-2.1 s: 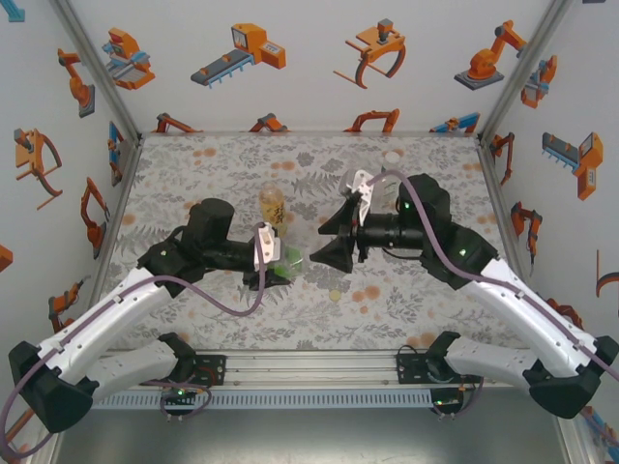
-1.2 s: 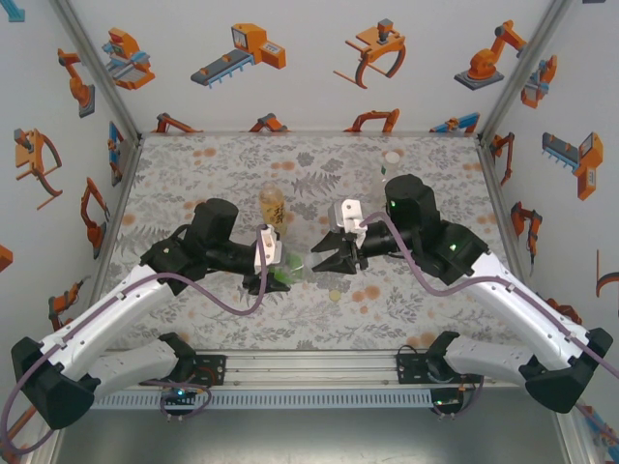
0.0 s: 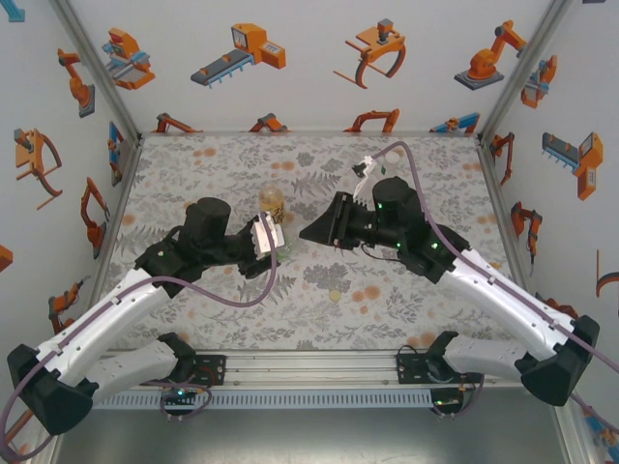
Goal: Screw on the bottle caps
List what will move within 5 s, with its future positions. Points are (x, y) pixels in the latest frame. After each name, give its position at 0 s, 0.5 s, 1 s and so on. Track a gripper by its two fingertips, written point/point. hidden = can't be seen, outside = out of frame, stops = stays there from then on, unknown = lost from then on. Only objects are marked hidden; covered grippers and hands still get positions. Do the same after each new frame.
clear bottle with green label: (279, 249) (278, 248) (280, 249) (279, 248) (280, 247) (291, 244) (319, 227) (323, 216) (327, 204) (331, 195) (331, 195)
robot's left gripper: (284, 237)/(289, 258) (283, 236)/(288, 256) (288, 238)/(292, 260) (286, 236)/(291, 258) (284, 235)/(290, 256) (281, 223)/(291, 258) (281, 222)/(291, 258) (280, 221)/(291, 256) (280, 220)/(291, 255) (278, 218)/(290, 253) (243, 193)/(266, 223)
robot's right gripper: (308, 214)/(315, 217) (309, 214)/(316, 218) (302, 211)/(313, 218) (298, 213)/(309, 219) (299, 212)/(308, 217) (306, 211)/(317, 214) (326, 189)/(339, 190) (327, 163)/(339, 163) (325, 164)/(337, 162) (322, 160)/(339, 158) (321, 154)/(340, 150)

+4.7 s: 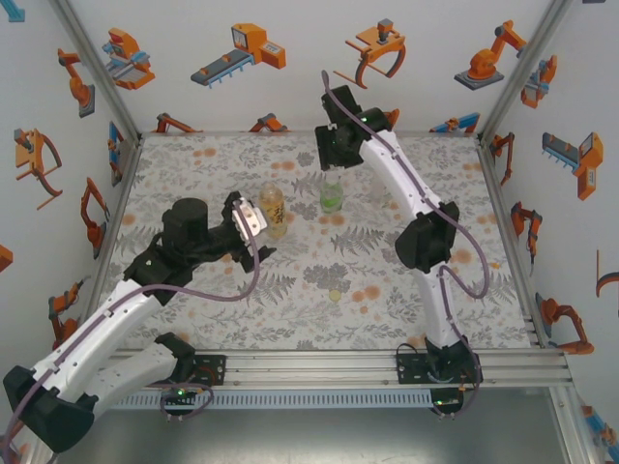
bottle with orange label: (273, 211) (273, 211) (273, 211) (273, 211) (274, 211) (275, 211) (283, 212) (293, 213) (302, 214) stops
robot's left gripper: (265, 208)/(281, 241) (231, 186)/(257, 213) (227, 183)/(254, 210) (228, 184)/(255, 210) (229, 184)/(256, 210) (232, 185)/(258, 212) (251, 191)/(269, 222) (264, 188)/(277, 225) (297, 201)/(302, 239) (313, 205)/(312, 237) (315, 215)/(313, 237)
robot's right gripper: (324, 153)/(341, 150) (304, 172)/(331, 162) (271, 195)/(294, 178) (257, 203)/(280, 186) (258, 195)/(276, 183) (260, 194)/(275, 184) (266, 184)/(280, 170) (287, 191)/(299, 173) (292, 206)/(297, 186) stops

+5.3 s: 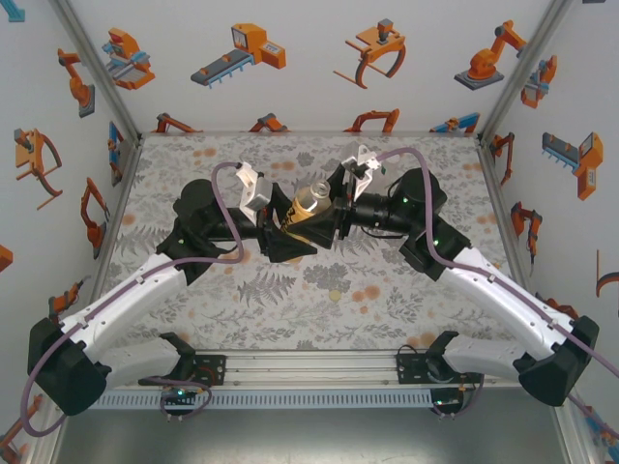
bottle with orange label: (304, 215) (295, 209) (266, 190) (261, 196) (256, 201) (255, 202) (255, 201) (255, 201) (255, 201) (257, 201) (266, 215)
robot's left gripper: (315, 216)/(313, 238) (304, 210)/(305, 232) (272, 189)/(278, 210) (266, 198)/(273, 217) (260, 198)/(268, 218) (260, 198)/(269, 218) (260, 198)/(269, 218) (260, 198)/(269, 218) (260, 198)/(269, 218) (261, 198)/(269, 218) (270, 210)/(277, 231)
robot's right gripper: (294, 209)/(298, 188) (300, 208)/(309, 187) (317, 199)/(332, 189) (327, 232)/(342, 230) (329, 266)/(344, 265) (329, 273)/(343, 272) (325, 278)/(340, 276) (325, 281)/(339, 279) (325, 281)/(337, 280) (325, 280)/(336, 279) (312, 257)/(322, 254)

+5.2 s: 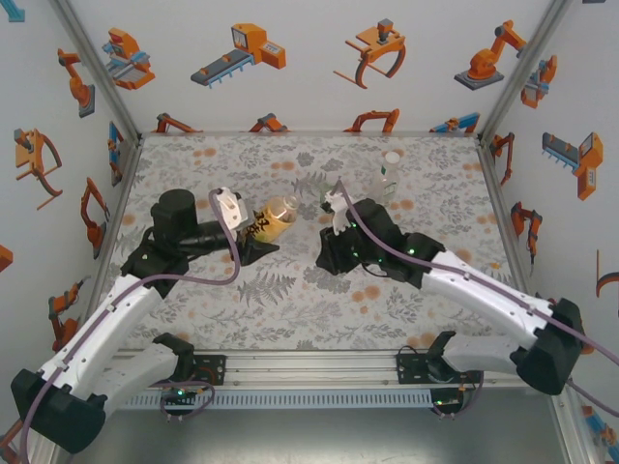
bottle with orange label: (270, 221) (280, 238) (289, 252) (292, 261) (296, 270) (296, 270) (295, 271) (294, 269) (291, 262) (289, 255) (289, 253)
pale yellow bottle cap: hidden (340, 256) (338, 259) (334, 263) (330, 267) (328, 268) (327, 268) (325, 265) (321, 257) (318, 248) (317, 246)
robot's left gripper: (274, 216)/(280, 238) (282, 230)/(286, 253) (291, 249)/(292, 273) (294, 258)/(293, 282) (295, 261)/(293, 286) (295, 262)/(293, 286) (295, 263)/(292, 287) (294, 265)/(291, 289) (291, 259)/(290, 284) (285, 246)/(288, 269) (284, 244)/(287, 267)
robot's right gripper: (313, 247)/(322, 241) (327, 252)/(331, 239) (334, 262)/(336, 245) (330, 273)/(329, 255) (325, 274)/(324, 257) (323, 274)/(321, 257) (321, 275)/(320, 258) (320, 275)/(318, 258) (317, 260)/(319, 245) (321, 224)/(328, 223) (322, 221)/(329, 224)

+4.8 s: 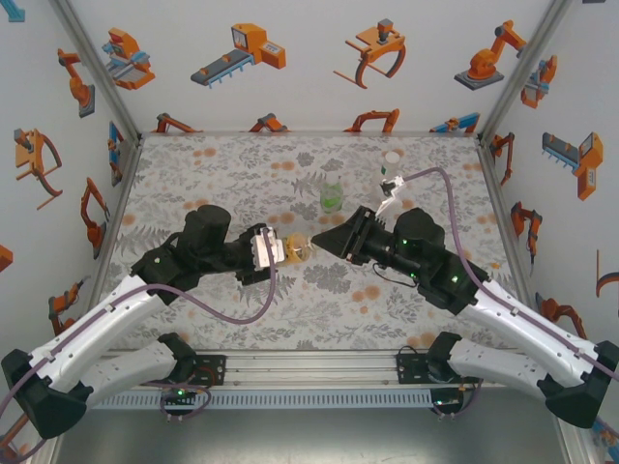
bottle with orange label: (287, 250) (292, 258) (295, 263) (297, 267) (296, 267) (295, 267) (294, 265) (290, 258) (287, 250) (290, 253) (294, 259)
pale yellow bottle cap: (316, 243) (318, 251) (323, 259) (326, 263) (325, 264) (324, 263) (322, 261) (317, 252) (314, 241) (316, 245) (323, 253)
robot's left gripper: (284, 244)/(287, 267) (290, 249)/(291, 273) (293, 255)/(293, 279) (295, 259)/(294, 283) (294, 260)/(293, 284) (294, 260)/(293, 284) (293, 259)/(292, 283) (287, 251)/(288, 275) (281, 241)/(285, 264) (288, 244)/(291, 268) (292, 250)/(293, 274)
robot's right gripper: (325, 220)/(331, 223) (319, 223)/(333, 223) (332, 234)/(345, 214) (324, 273)/(324, 243) (321, 274)/(319, 249) (321, 273)/(319, 253) (319, 269)/(319, 253) (314, 243)/(320, 232) (321, 218)/(327, 220) (317, 213)/(330, 214) (322, 243)/(333, 219)

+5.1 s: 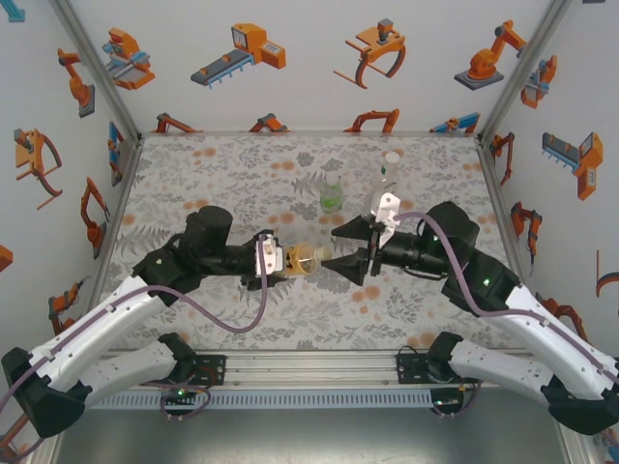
pale yellow bottle cap: (324, 254) (326, 263) (326, 265) (326, 263) (324, 258) (319, 249) (322, 252) (325, 256) (326, 260) (326, 264) (327, 267)
robot's left gripper: (293, 252)/(294, 276) (297, 261)/(295, 284) (298, 261)/(296, 285) (298, 261)/(296, 284) (295, 258)/(295, 282) (289, 249)/(291, 272) (288, 246)/(290, 269) (295, 254)/(295, 277) (297, 257)/(296, 281) (299, 261)/(296, 285) (299, 264)/(296, 287)
robot's right gripper: (323, 250)/(331, 224) (323, 273)/(322, 248) (322, 275)/(322, 253) (320, 270)/(320, 252) (318, 258)/(321, 243) (320, 227)/(327, 226) (321, 222)/(329, 223) (331, 223)/(342, 211) (327, 268)/(329, 241) (323, 274)/(322, 249) (320, 272)/(319, 250)

